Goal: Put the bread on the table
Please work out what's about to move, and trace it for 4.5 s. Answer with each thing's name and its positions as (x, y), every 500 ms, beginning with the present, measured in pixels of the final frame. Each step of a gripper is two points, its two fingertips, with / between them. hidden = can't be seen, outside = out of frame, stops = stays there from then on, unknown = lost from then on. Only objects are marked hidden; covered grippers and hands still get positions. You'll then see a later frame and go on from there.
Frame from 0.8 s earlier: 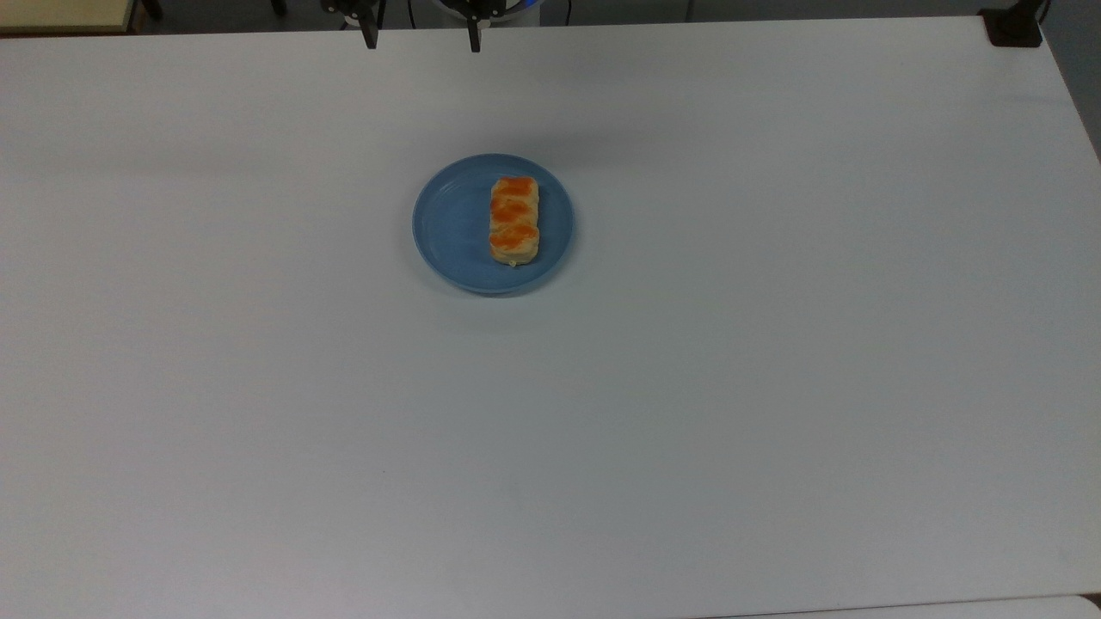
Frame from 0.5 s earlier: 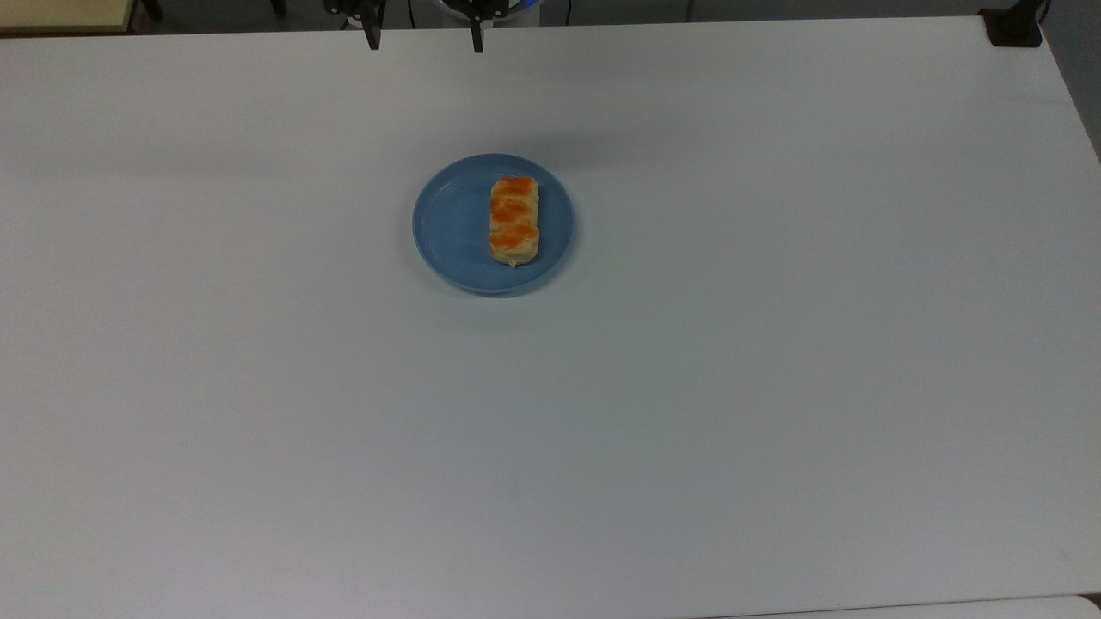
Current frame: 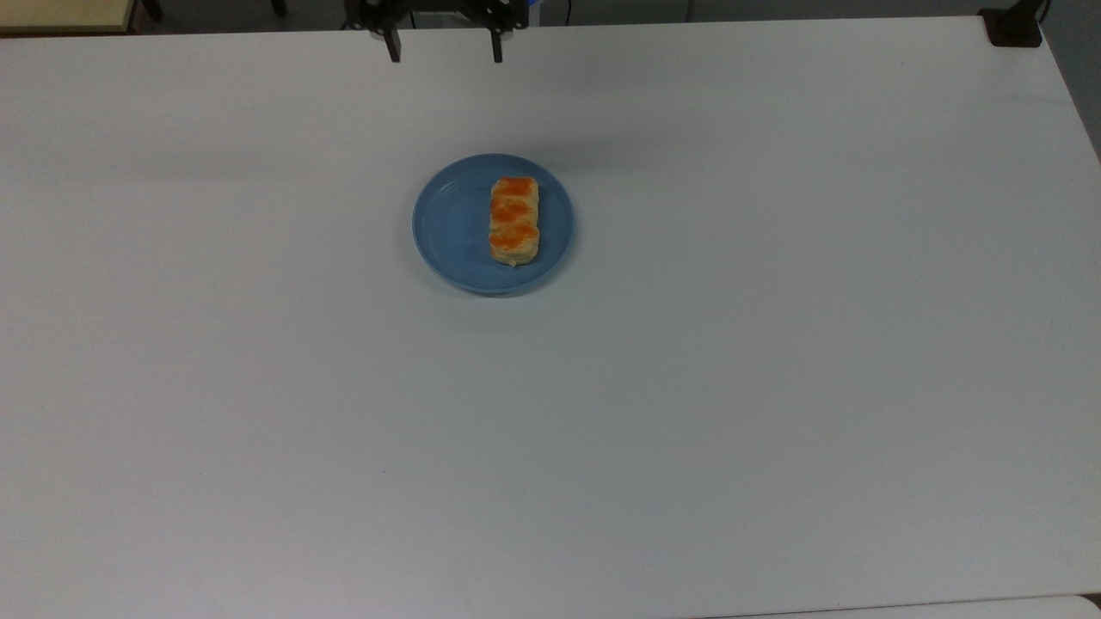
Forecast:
bread roll with orange top: (514, 220) (514, 220) (514, 220) (515, 220) (507, 201) (455, 121) (288, 128) (265, 197) (282, 260) (282, 260)
gripper: (400, 55)/(493, 55) (455, 146)/(536, 141) (470, 211)/(542, 207) (489, 226)/(545, 226) (500, 218)/(520, 218) (448, 95)/(472, 96) (271, 133)/(295, 135) (245, 216)/(273, 219) (235, 248)/(310, 254) (253, 128)/(343, 146)

